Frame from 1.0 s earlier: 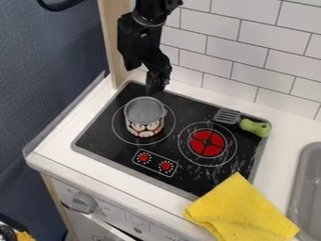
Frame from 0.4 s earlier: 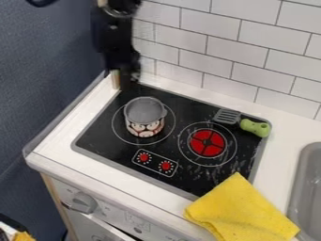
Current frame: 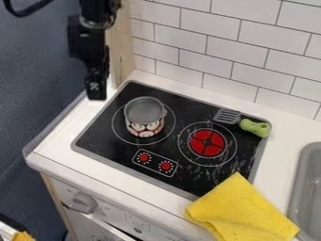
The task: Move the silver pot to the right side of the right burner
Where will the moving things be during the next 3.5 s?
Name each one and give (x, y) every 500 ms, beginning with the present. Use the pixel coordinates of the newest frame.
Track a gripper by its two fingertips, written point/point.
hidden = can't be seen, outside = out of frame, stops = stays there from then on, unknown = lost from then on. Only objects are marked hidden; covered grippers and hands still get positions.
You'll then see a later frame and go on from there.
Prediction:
silver pot with patterned sides: (145, 117) (145, 117) (145, 117) (155, 123) (175, 134) (223, 143) (243, 147) (249, 148)
black robot gripper: (96, 99)/(98, 96) (97, 110)/(99, 107) (104, 119)/(107, 116) (125, 134)/(128, 130) (146, 147)/(149, 142) (195, 154)/(198, 150) (215, 156)/(219, 152) (216, 131)/(219, 127)

